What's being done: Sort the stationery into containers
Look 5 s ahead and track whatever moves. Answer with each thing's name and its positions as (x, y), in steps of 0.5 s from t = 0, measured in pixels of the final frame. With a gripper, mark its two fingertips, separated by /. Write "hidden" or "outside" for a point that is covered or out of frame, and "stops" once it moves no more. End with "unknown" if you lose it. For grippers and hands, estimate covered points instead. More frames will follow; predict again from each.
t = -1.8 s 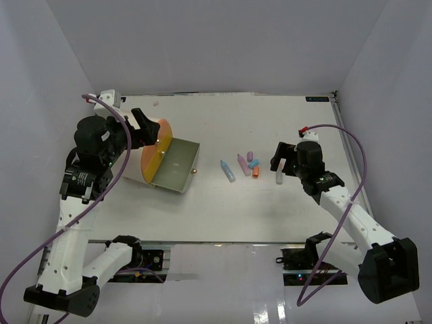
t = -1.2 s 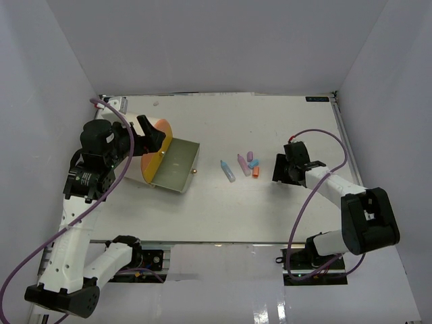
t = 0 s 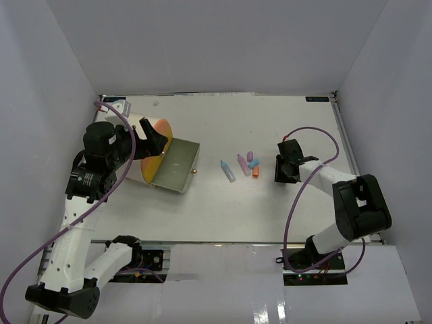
orange highlighter: hidden (264, 162) (251, 150) (236, 135) (235, 131) (233, 131) (225, 136) (216, 143) (205, 162) (201, 164) (200, 164)
robot's left gripper: (146, 140)/(167, 138) (152, 141)/(172, 138) (175, 135)/(191, 130) (218, 132)/(236, 134) (225, 128)/(240, 130) (232, 130)/(242, 132) (236, 137)/(238, 138) (219, 140)/(222, 141) (209, 167)/(211, 169) (205, 166)/(207, 168) (205, 166)/(207, 168)
robot's right gripper: (277, 180)/(284, 180) (275, 181)/(280, 181) (247, 161)/(252, 160) (232, 144)/(238, 142) (231, 141)/(236, 140) (230, 143)/(235, 142) (229, 150)/(237, 148) (248, 162)/(269, 161) (254, 162)/(268, 164) (252, 167)/(263, 167) (253, 170)/(262, 171)

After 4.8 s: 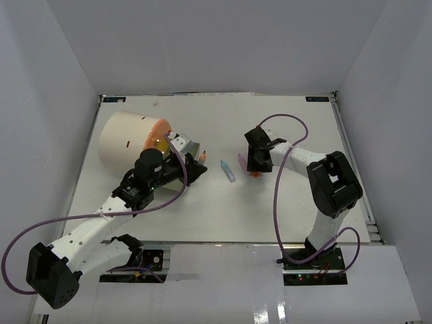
orange highlighter: (200, 164) (200, 165) (204, 163) (206, 159) (207, 154) stops
orange cap: (256, 172) (257, 171) hidden hidden (211, 132) (212, 131) (210, 134) (208, 138) stops
robot's left gripper: (205, 166)/(207, 168) (205, 166)/(207, 168) (208, 167)/(210, 169) (219, 156)/(221, 158) (214, 155)/(216, 157) (212, 153)/(214, 155) (212, 153)/(214, 155) (210, 154)/(212, 156) (210, 156)/(212, 157) (209, 156)/(211, 158) (212, 154)/(214, 156)
robot's right gripper: (252, 170)/(262, 171) (254, 170)/(261, 170) (255, 156)/(260, 157) (232, 119)/(238, 119) (208, 130)/(213, 128) (208, 130)/(213, 128) (205, 132)/(210, 130) (203, 137)/(209, 135) (202, 140)/(207, 139) (203, 143)/(208, 141) (206, 143)/(211, 141)

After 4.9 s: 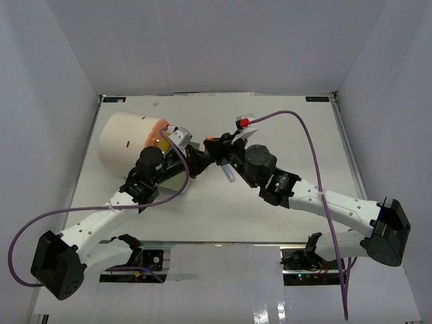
orange highlighter: (205, 155) (206, 153) (208, 152) (206, 158) (204, 160) (203, 160) hidden hidden (182, 174) stops
orange cap: (209, 140) (210, 140) (212, 140) (210, 146) (208, 148) hidden hidden hidden (181, 163) stops
robot's left gripper: (212, 154)/(213, 156) (213, 153)/(215, 154) (213, 152)/(215, 154) (213, 160)/(215, 162) (211, 162)/(213, 164) (211, 163)/(213, 164) (189, 151)/(192, 152) (176, 163)/(184, 165) (178, 148)/(196, 152) (176, 144)/(196, 146) (176, 149)/(196, 151)
robot's right gripper: (205, 142)/(210, 141) (206, 142)/(212, 141) (207, 142)/(212, 141) (206, 146)/(211, 145) (203, 155)/(215, 151) (200, 137)/(220, 132) (237, 137)/(260, 135) (246, 161)/(268, 158) (234, 169)/(250, 163) (229, 183)/(239, 177) (227, 183)/(236, 178)

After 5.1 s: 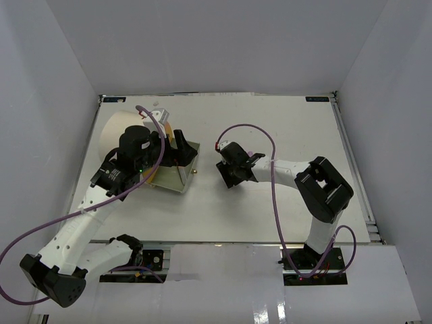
blue highlighter: hidden hidden (229, 151) (230, 137) (231, 136) (231, 135) (229, 136) (219, 139) (200, 147) (194, 150) (194, 150)
robot's left gripper: (176, 149)/(196, 151) (178, 151)/(197, 152) (186, 148)/(203, 147) (213, 143)/(231, 143) (224, 137)/(240, 137) (231, 136)/(241, 137) (235, 140)/(238, 140) (221, 136)/(223, 136) (200, 146)/(203, 148) (197, 155)/(200, 156) (198, 154)/(201, 155)
robot's right gripper: (227, 183)/(236, 178) (230, 181)/(234, 179) (231, 165)/(235, 164) (229, 152)/(233, 151) (229, 152)/(233, 150) (229, 151)/(233, 149) (229, 153)/(233, 151) (229, 166)/(245, 161) (250, 163)/(264, 162) (255, 155)/(262, 154) (254, 160)/(260, 159)

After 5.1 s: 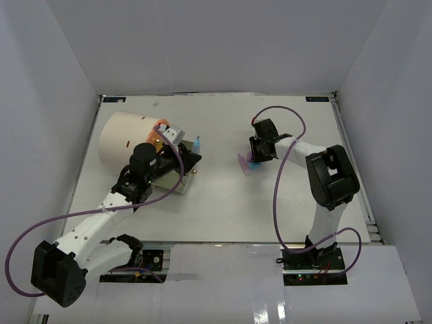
blue cap: (254, 165) (254, 168) (254, 169) (254, 169) (254, 169) (254, 169) hidden hidden (204, 126) (202, 127) (199, 134)
robot's right gripper: (255, 160)/(260, 159) (258, 166)/(263, 165) (258, 158)/(267, 156) (252, 162)/(261, 157) (251, 170)/(259, 165) (249, 170)/(256, 166) (253, 166)/(257, 164) (228, 131)/(234, 129) (201, 125)/(207, 124) (198, 125)/(204, 124) (197, 131)/(202, 130)

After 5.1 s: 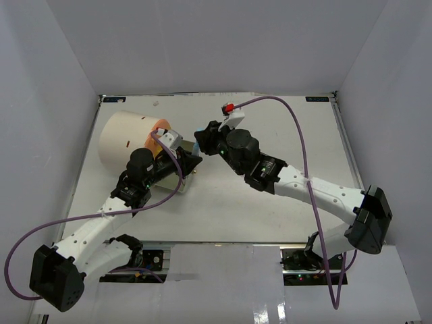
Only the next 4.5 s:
blue highlighter: (195, 152) (193, 153) (192, 156) (191, 158) (191, 158) (192, 158) (191, 153) (188, 140) (186, 136) (183, 141)
blue cap: (198, 135) (196, 137) (195, 142) (194, 145) (194, 146) (194, 146) (193, 141) (190, 128) (187, 124) (185, 131)
robot's left gripper: (200, 156)/(202, 158) (198, 157)/(201, 158) (197, 159)/(199, 161) (196, 161)/(198, 163) (195, 162)/(197, 163) (195, 161)/(198, 163) (196, 157)/(198, 159) (195, 155)/(198, 157) (192, 130)/(194, 132) (186, 147)/(189, 148)
robot's right gripper: (196, 133)/(202, 132) (193, 137)/(199, 136) (192, 141)/(197, 141) (191, 146)/(197, 145) (190, 148)/(195, 147) (191, 148)/(196, 148) (190, 145)/(196, 145) (190, 146)/(196, 146) (195, 190)/(197, 189) (209, 179)/(226, 174)

